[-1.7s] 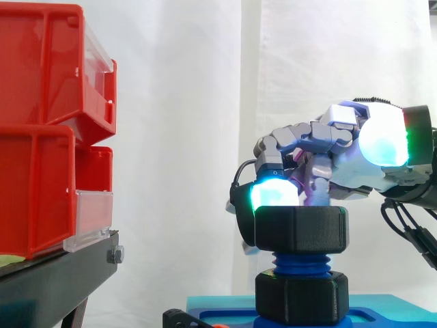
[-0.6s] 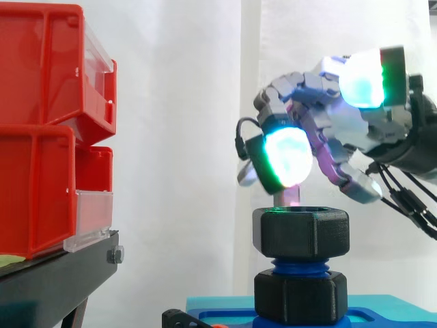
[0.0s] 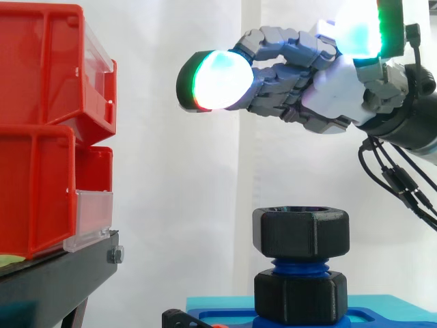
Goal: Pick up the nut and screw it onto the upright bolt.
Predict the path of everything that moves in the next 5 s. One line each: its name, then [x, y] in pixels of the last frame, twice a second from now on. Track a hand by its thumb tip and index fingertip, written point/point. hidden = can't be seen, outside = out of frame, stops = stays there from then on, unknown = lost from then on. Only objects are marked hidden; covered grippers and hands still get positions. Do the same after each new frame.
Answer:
five-fingered robot hand: [356, 34]/[215, 87] [371, 70]/[226, 134] [367, 96]/[225, 165] [357, 112]/[221, 187] [356, 126]/[227, 206] [356, 136]/[241, 221] [354, 142]/[273, 225] [351, 140]/[294, 213] [351, 126]/[281, 190] [356, 115]/[244, 181] [364, 125]/[225, 190]

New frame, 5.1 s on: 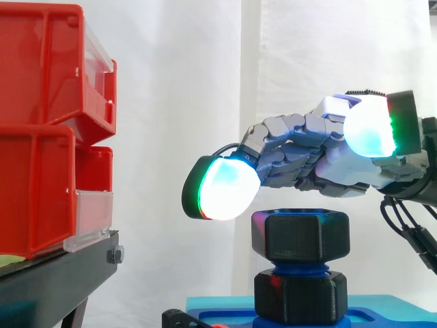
five-fingered robot hand: [367, 133]/[227, 197] [361, 131]/[226, 199] [362, 135]/[236, 206] [358, 135]/[253, 208] [353, 152]/[278, 213] [351, 141]/[260, 196] [350, 121]/[232, 174] [354, 117]/[213, 171] [361, 123]/[201, 180] [365, 134]/[213, 195] [369, 145]/[224, 210]

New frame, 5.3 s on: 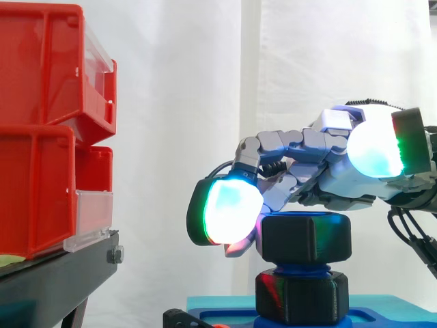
five-fingered robot hand: [371, 152]/[231, 219] [366, 148]/[254, 218] [360, 145]/[277, 216] [355, 141]/[299, 215] [353, 124]/[255, 188] [351, 107]/[210, 161] [364, 133]/[221, 194] [378, 159]/[231, 228] [372, 164]/[254, 230] [365, 168]/[278, 233] [360, 166]/[286, 226]

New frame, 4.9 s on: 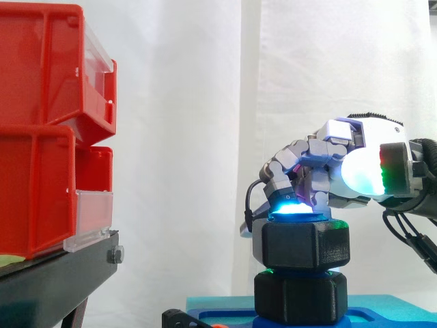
five-fingered robot hand: [361, 172]/[297, 236] [357, 139]/[240, 188] [365, 136]/[230, 191] [373, 133]/[221, 194] [369, 161]/[218, 224] [364, 164]/[230, 229] [358, 160]/[245, 228] [354, 155]/[272, 228] [352, 145]/[285, 212] [354, 136]/[261, 193] [359, 134]/[218, 189]

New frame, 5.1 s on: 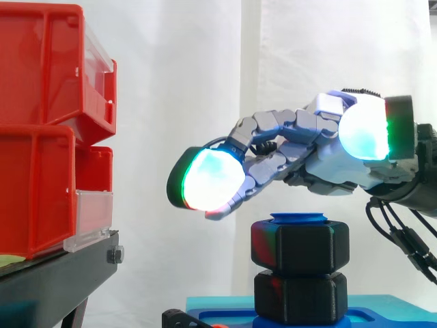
five-fingered robot hand: [361, 134]/[209, 188] [375, 155]/[221, 218] [371, 154]/[232, 221] [365, 156]/[249, 221] [360, 166]/[278, 227] [359, 162]/[279, 213] [360, 142]/[224, 188] [366, 152]/[213, 205] [371, 155]/[213, 213] [374, 160]/[217, 220] [375, 156]/[229, 226]

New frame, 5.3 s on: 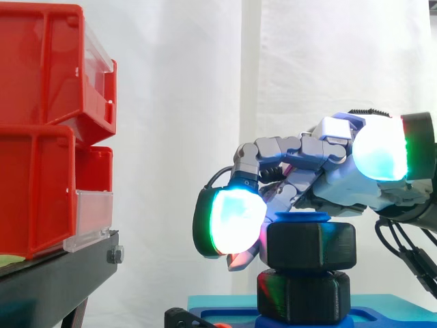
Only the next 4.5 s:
five-fingered robot hand: [376, 153]/[238, 230] [368, 152]/[253, 223] [363, 136]/[262, 205] [357, 119]/[266, 185] [351, 91]/[209, 137] [365, 128]/[210, 182] [368, 136]/[213, 193] [372, 152]/[226, 216] [374, 162]/[234, 225] [372, 167]/[248, 231]

